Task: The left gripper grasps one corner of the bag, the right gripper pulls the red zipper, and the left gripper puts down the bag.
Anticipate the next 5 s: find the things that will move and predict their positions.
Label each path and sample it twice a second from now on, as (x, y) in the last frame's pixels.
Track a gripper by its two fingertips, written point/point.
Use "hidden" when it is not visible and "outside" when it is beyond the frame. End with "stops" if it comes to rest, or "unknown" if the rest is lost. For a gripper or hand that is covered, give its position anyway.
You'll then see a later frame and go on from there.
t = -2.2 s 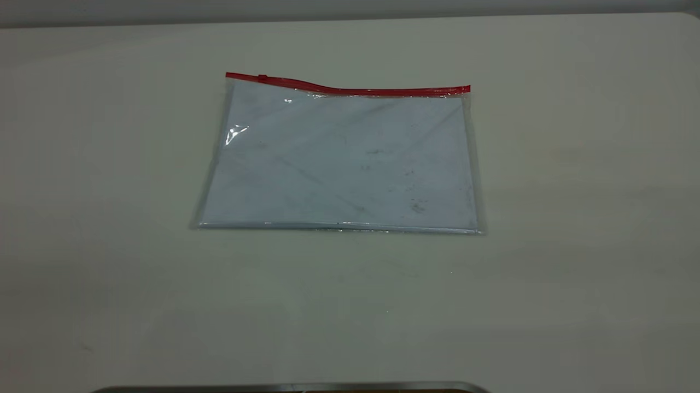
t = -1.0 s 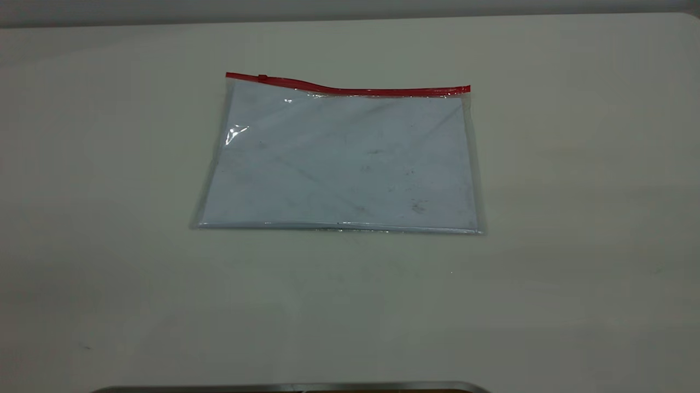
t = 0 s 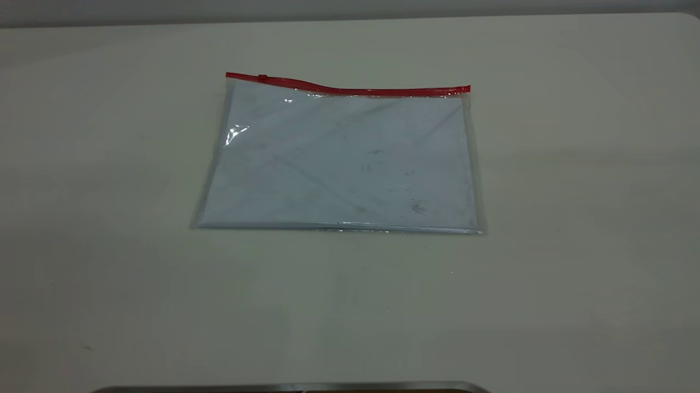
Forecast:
clear plastic bag with red zipper: (343, 157) (343, 157) (343, 157) (343, 157) (343, 157) (344, 157) (355, 146) (367, 135) (382, 126) (399, 121) (399, 120)
robot's left gripper: outside outside outside (135, 7)/(169, 4) (201, 88)/(224, 82) (241, 102)/(261, 94) (263, 99)/(265, 98) (294, 39)/(295, 40) (343, 35)/(343, 36) (356, 15)/(357, 16) (358, 15)/(358, 16)

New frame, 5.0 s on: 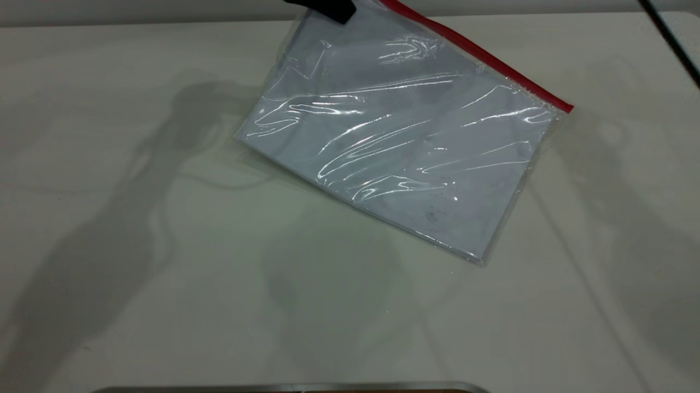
clear plastic bag with red zipper: (399, 120) (394, 128) (394, 129) (399, 132) (402, 134) (378, 116) (336, 85) (314, 69) (323, 91) (339, 130) (356, 168)
robot's left gripper: (358, 15)/(358, 16) (358, 28)/(358, 29) (358, 28)/(358, 29) (367, 29)/(368, 31) (367, 29)/(368, 31) outside outside outside outside outside (326, 29)/(337, 31)
robot's right gripper: outside outside outside (369, 6)/(382, 8) (372, 5)/(373, 5) outside (395, 7)/(396, 7) (442, 89)/(443, 88) (480, 132)/(482, 131) (474, 22)/(487, 21) outside

